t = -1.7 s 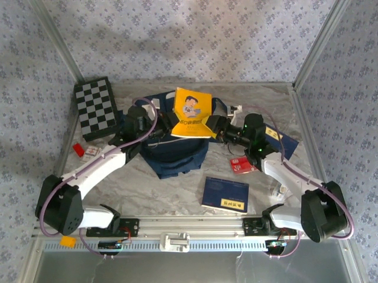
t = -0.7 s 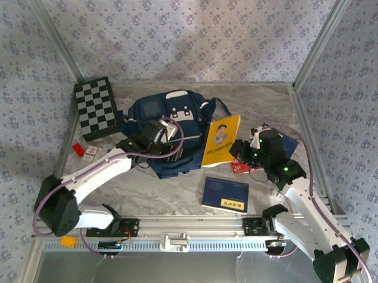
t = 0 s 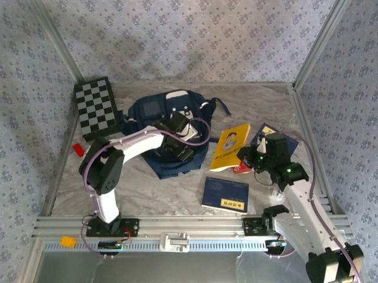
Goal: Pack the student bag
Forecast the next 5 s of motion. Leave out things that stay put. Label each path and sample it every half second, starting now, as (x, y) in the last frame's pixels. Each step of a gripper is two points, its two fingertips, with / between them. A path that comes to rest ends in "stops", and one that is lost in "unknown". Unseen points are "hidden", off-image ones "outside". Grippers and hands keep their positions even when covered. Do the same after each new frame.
yellow book: (230, 148) (232, 147) (225, 147) (205, 147) (185, 142) (177, 131) (177, 134) (177, 131) (177, 131) hidden hidden
left gripper: (193, 156)/(187, 162) (186, 148)/(183, 151) (181, 132)/(179, 133) (178, 118)/(176, 120) (178, 118)/(176, 120) (177, 118)/(175, 120) (177, 119)/(175, 120) (177, 119)/(175, 120) (178, 123)/(176, 124) (186, 146)/(180, 149) (197, 163)/(191, 166)
right gripper: (236, 155)/(237, 157) (238, 155)/(239, 157) (233, 155)/(234, 157) (215, 154)/(216, 156) (192, 146)/(194, 148) (182, 136)/(184, 137) (185, 146)/(190, 147) (185, 144)/(190, 146) (195, 145)/(200, 148) (218, 162)/(223, 165) (225, 171)/(232, 175)

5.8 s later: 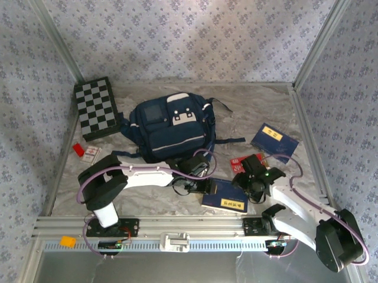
navy book with yellow label: (226, 196) (225, 187) (223, 179) stops
flat red packet: (246, 164) (244, 159) (242, 153) stops
left gripper: (216, 188)/(210, 190) (220, 187)/(212, 188) (224, 185)/(214, 187) (230, 173)/(221, 175) (228, 170)/(220, 173) (223, 174)/(215, 177) (218, 179)/(210, 183) (218, 183)/(208, 185) (219, 183)/(207, 186) (219, 183)/(207, 186) (215, 180)/(207, 184)
right gripper: (232, 183)/(240, 188) (230, 169)/(238, 175) (228, 155)/(237, 161) (236, 174)/(246, 184) (238, 180)/(247, 190) (236, 178)/(245, 188) (234, 176)/(243, 186) (229, 183)/(240, 192) (227, 182)/(238, 190) (227, 181)/(233, 186) (230, 179)/(233, 182)

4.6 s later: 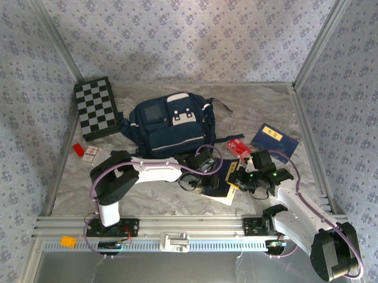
navy book with yellow label: (221, 182) (224, 180) (216, 163) (207, 154) (204, 143) (208, 133) (208, 137) (222, 149) (229, 157) (229, 158) (220, 156)
left gripper: (219, 183)/(207, 186) (214, 179)/(207, 183) (198, 159)/(191, 166) (200, 154)/(194, 162) (197, 146)/(196, 149) (200, 138)/(198, 141) (196, 141)/(194, 145) (194, 149)/(188, 155) (201, 161)/(194, 165) (194, 159)/(191, 161) (190, 143)/(188, 145)
right gripper: (227, 182)/(232, 186) (230, 178)/(233, 181) (223, 162)/(225, 165) (213, 155)/(216, 157) (214, 150)/(223, 160) (207, 139)/(220, 154) (214, 145)/(217, 148) (228, 155)/(229, 158) (235, 164)/(237, 165) (235, 165)/(237, 166) (226, 162)/(228, 163)

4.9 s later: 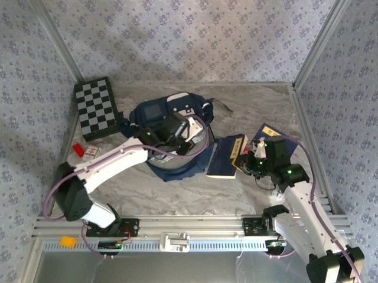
navy book with yellow label: (226, 156) (194, 153) (180, 141) (175, 138) (175, 137) (175, 133) hidden hidden hidden hidden hidden
left gripper: (191, 147)/(189, 149) (185, 130)/(183, 131) (184, 128)/(182, 130) (183, 127)/(181, 129) (183, 128)/(181, 129) (182, 128)/(180, 130) (183, 142)/(181, 144) (199, 157)/(192, 160) (208, 155)/(199, 158) (210, 149)/(202, 152) (211, 147)/(202, 151)
right gripper: (232, 163)/(234, 165) (201, 157)/(203, 159) (187, 145)/(193, 150) (181, 149)/(188, 154) (180, 158)/(185, 160) (187, 154)/(192, 157) (213, 155)/(219, 159) (239, 146)/(246, 152) (251, 131)/(259, 137) (259, 130)/(267, 136) (267, 136)/(274, 143)

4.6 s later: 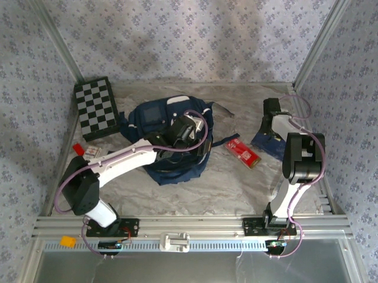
navy book with yellow label: (275, 143) (275, 143) (275, 143) (275, 143) (275, 143) (275, 143) (271, 140) (267, 135) (266, 134) (266, 134) (262, 134)
left gripper: (210, 147)/(202, 151) (211, 147)/(203, 151) (211, 147)/(203, 150) (211, 146)/(204, 150) (216, 145)/(208, 148) (220, 143)/(212, 146) (220, 142)/(212, 145) (216, 138)/(207, 142) (221, 134)/(213, 138) (228, 132)/(219, 136) (235, 130)/(227, 134)
right gripper: (260, 130)/(268, 136) (268, 138)/(276, 145) (276, 146)/(283, 153) (259, 146)/(267, 153) (267, 148)/(275, 155) (275, 149)/(283, 156) (268, 144)/(276, 152) (238, 140)/(247, 147) (256, 129)/(264, 137) (264, 124)/(272, 133) (261, 128)/(269, 137)

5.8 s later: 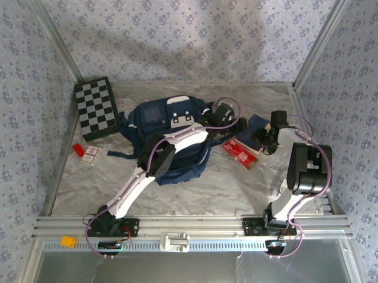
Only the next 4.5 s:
navy book with yellow label: (255, 134) (248, 140) (242, 144) (242, 144) (242, 144) (241, 144) (241, 143) (240, 142) (244, 141) (236, 138)
flat red packet: (240, 154) (237, 163) (234, 170) stops
left gripper: (247, 126)/(239, 131) (241, 138)/(233, 141) (236, 148)/(227, 149) (236, 145)/(227, 148) (236, 144)/(227, 147) (235, 143)/(227, 147) (235, 143)/(227, 147) (235, 143)/(227, 147) (236, 141)/(227, 145) (213, 130)/(202, 141)
right gripper: (254, 136)/(262, 145) (248, 145)/(257, 154) (243, 153)/(252, 162) (244, 154)/(253, 164) (243, 154)/(252, 164) (241, 151)/(251, 159) (243, 148)/(250, 153) (246, 149)/(249, 152) (249, 146)/(251, 148) (238, 137)/(240, 139)

